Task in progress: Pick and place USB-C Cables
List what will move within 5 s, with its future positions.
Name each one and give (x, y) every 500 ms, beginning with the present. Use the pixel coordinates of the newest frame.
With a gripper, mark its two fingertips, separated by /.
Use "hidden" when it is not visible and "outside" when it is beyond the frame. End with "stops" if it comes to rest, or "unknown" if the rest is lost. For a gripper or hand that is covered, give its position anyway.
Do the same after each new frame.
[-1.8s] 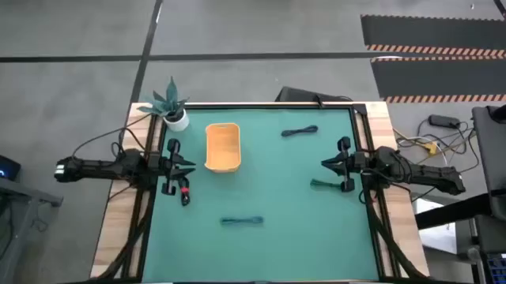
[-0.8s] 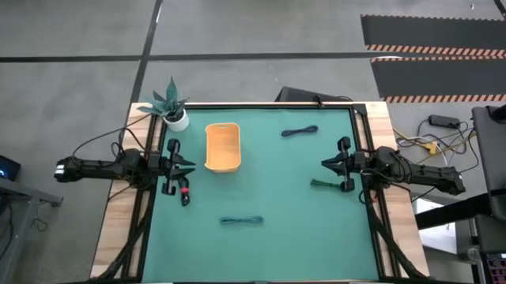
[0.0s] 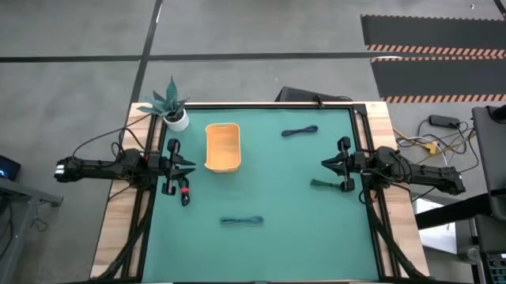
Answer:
robot's left gripper: (194, 166)/(194, 169) (194, 166)/(194, 169) (194, 166)/(194, 169) (194, 166)/(194, 169) (194, 166)/(194, 169) (193, 165)/(192, 168) (191, 156)/(191, 159) (182, 150)/(181, 152) (182, 154)/(181, 157) stops
robot's right gripper: (319, 165)/(319, 165) (319, 165)/(319, 165) (319, 165)/(319, 165) (319, 165)/(319, 165) (319, 165)/(319, 165) (320, 160)/(320, 160) (322, 156)/(322, 156) (309, 156)/(309, 156) (298, 155)/(298, 155) (297, 165)/(297, 165) (318, 176)/(318, 176)

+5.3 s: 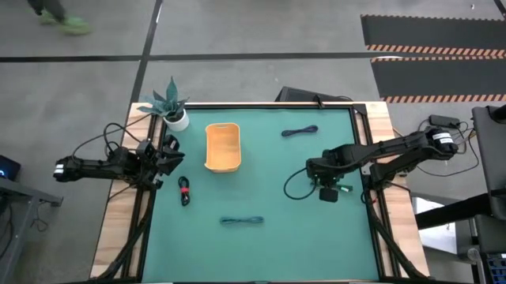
green bundled cable: (331, 185) (331, 185) (331, 185) (331, 185) (331, 185) (331, 186) (332, 186) (331, 187) (325, 186) (310, 182) hidden
robot's right gripper: (322, 183)/(322, 183) (322, 186)/(322, 182) (322, 190)/(323, 181) (321, 189)/(323, 180) (318, 188)/(319, 180) (318, 187)/(319, 182) (318, 185)/(318, 184) (318, 185)/(318, 184) (314, 183)/(314, 182) (299, 177)/(299, 176) (284, 174)/(284, 173)

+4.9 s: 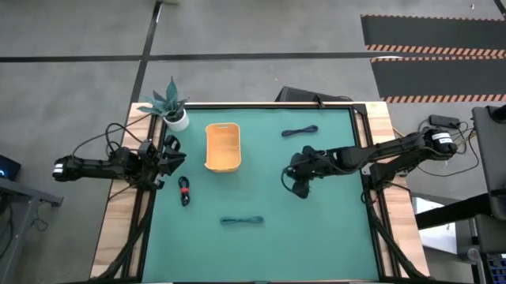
green bundled cable: hidden (279, 171) (264, 162) (248, 160) (236, 156) (233, 149) (235, 144) (233, 144) (232, 139) (231, 135) (229, 133)
robot's left gripper: (185, 156)/(184, 159) (185, 156)/(184, 159) (185, 156)/(184, 159) (184, 151)/(183, 154) (179, 146)/(177, 149) (173, 144)/(173, 147) (172, 139)/(171, 142) stops
robot's right gripper: (287, 175)/(288, 174) (272, 166)/(272, 165) (261, 158)/(261, 156) (248, 155)/(248, 154) (234, 151)/(234, 150) (230, 139)/(230, 138) (234, 130)/(234, 130) (232, 128)/(232, 128) (232, 124)/(233, 124) (234, 119)/(234, 119) (230, 116)/(230, 116)

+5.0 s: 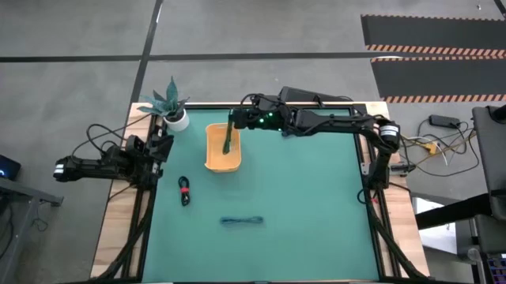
green bundled cable: (229, 133) (221, 134) (220, 136) (222, 136) (225, 136) (229, 136) (229, 137) (229, 140) (229, 141) stops
robot's right gripper: (230, 116)/(230, 116) (220, 118)/(220, 118) (217, 121)/(218, 121) (225, 124)/(226, 124) (226, 123)/(227, 123) (228, 124)/(229, 124) (228, 124)/(229, 124) (229, 127)/(229, 127) (228, 129)/(229, 129) stops

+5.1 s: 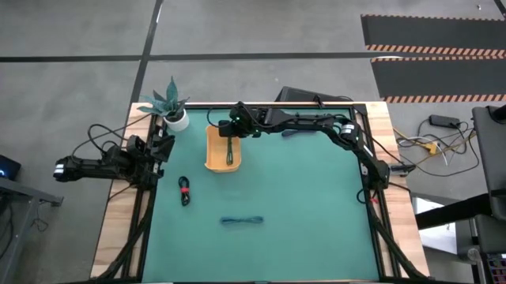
robot's right gripper: (228, 132)/(229, 132) (227, 132)/(228, 132) (226, 131)/(227, 131) (220, 131)/(221, 131) (215, 133)/(216, 133) stops

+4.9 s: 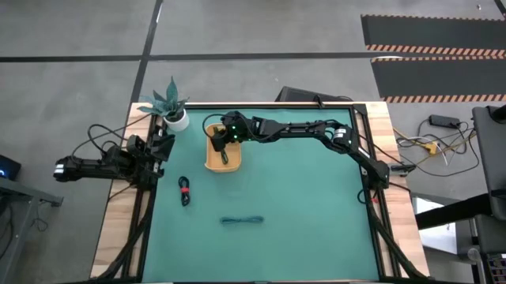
robot's left gripper: (173, 136)/(173, 139) (173, 136)/(173, 139) (173, 136)/(173, 139) (173, 136)/(173, 139) (174, 137)/(174, 140) (184, 140)/(184, 142) (190, 139)/(190, 142) (198, 140)/(198, 142) (214, 149)/(213, 151) (235, 177)/(235, 178) (201, 202)/(201, 202)
robot's right gripper: (216, 134)/(217, 134) (216, 134)/(217, 134) (214, 135)/(218, 133) (214, 135)/(218, 132) (223, 139)/(226, 136) (233, 168)/(234, 165) (258, 171)/(259, 168) (278, 164)/(278, 161) (288, 161)/(288, 159) stops

